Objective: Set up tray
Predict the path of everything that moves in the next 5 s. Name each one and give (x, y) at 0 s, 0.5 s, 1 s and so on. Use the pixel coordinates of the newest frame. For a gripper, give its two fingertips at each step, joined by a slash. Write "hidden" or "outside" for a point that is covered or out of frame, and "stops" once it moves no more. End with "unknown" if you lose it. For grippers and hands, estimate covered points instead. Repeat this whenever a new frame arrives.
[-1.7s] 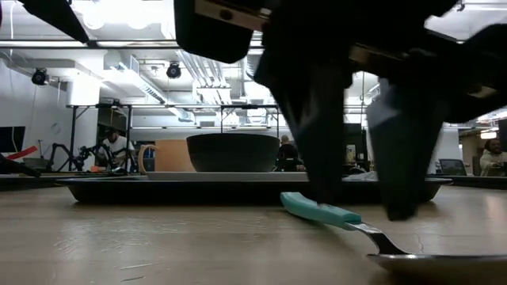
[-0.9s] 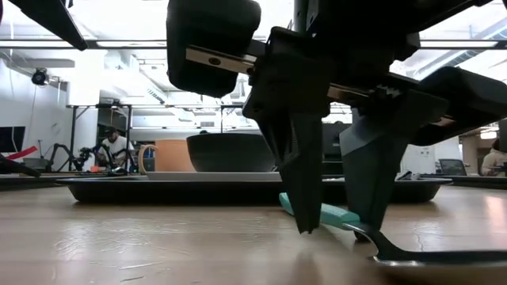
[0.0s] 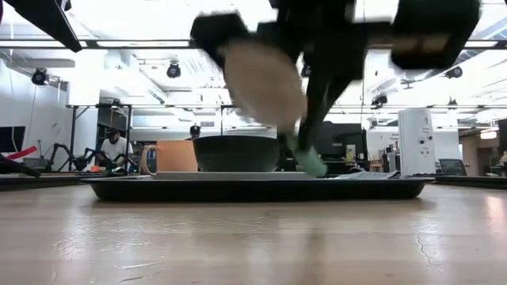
spoon with teal handle: (274, 105) (294, 103) (314, 102) (332, 109) (343, 146) (350, 173) (352, 178) stops
robot's left gripper: (78, 48)/(74, 45) (77, 52)/(74, 49) (76, 63)/(74, 60) (78, 62)/(75, 59) (78, 62)/(75, 59) (77, 62)/(75, 59) (75, 63)/(72, 60) (71, 65)/(68, 62) (89, 46)/(86, 42) (111, 15)/(112, 10) (160, 39)/(162, 34)
robot's right gripper: (294, 153)/(290, 153) (267, 31)/(266, 32) (316, 57)/(317, 57) (322, 115)/(323, 115) (335, 162)/(336, 162) (347, 180)/(348, 180) (344, 182)/(352, 183) (338, 153)/(348, 154) (346, 43)/(351, 45) (392, 38)/(396, 42) (351, 68)/(353, 73)

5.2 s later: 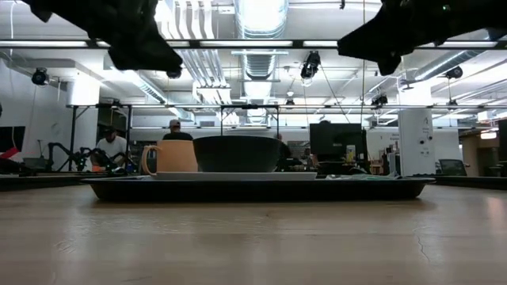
robot's left gripper: (175, 62)/(177, 57) (183, 66)/(183, 62) (167, 78)/(165, 73) (151, 74)/(147, 69) (133, 73)/(127, 67) (124, 72)/(118, 65) (128, 88)/(124, 82) (128, 106)/(125, 100) (127, 124)/(123, 119) (124, 136)/(121, 133) (123, 140)/(120, 137)
robot's right gripper: (335, 49)/(335, 54) (390, 17)/(385, 25) (426, 0)/(417, 10) (432, 14)/(425, 22) outside/(427, 7) outside outside outside (428, 4)/(420, 12) (425, 26)/(418, 32) (394, 72)/(392, 75)

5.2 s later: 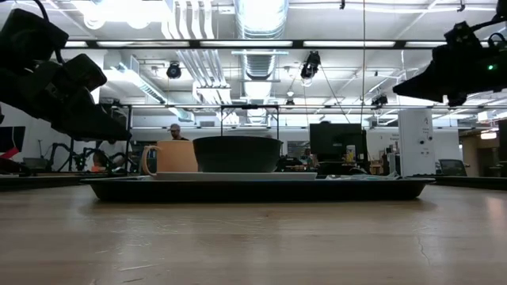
robot's left gripper: (123, 140)/(120, 137) (124, 140)/(120, 137) (124, 140)/(120, 137) (127, 121)/(124, 117) (127, 80)/(123, 73) (126, 74)/(122, 67) (126, 74)/(122, 67) (127, 76)/(122, 69) (129, 93)/(125, 87) (128, 112)/(125, 107) (126, 130)/(123, 126)
robot's right gripper: (392, 90)/(394, 92) (390, 84)/(390, 85) (390, 92)/(388, 93) (389, 114)/(388, 115) (389, 110)/(388, 112) (389, 111)/(388, 112) (389, 111)/(388, 112) (390, 84)/(390, 87) (393, 71)/(392, 74) stops

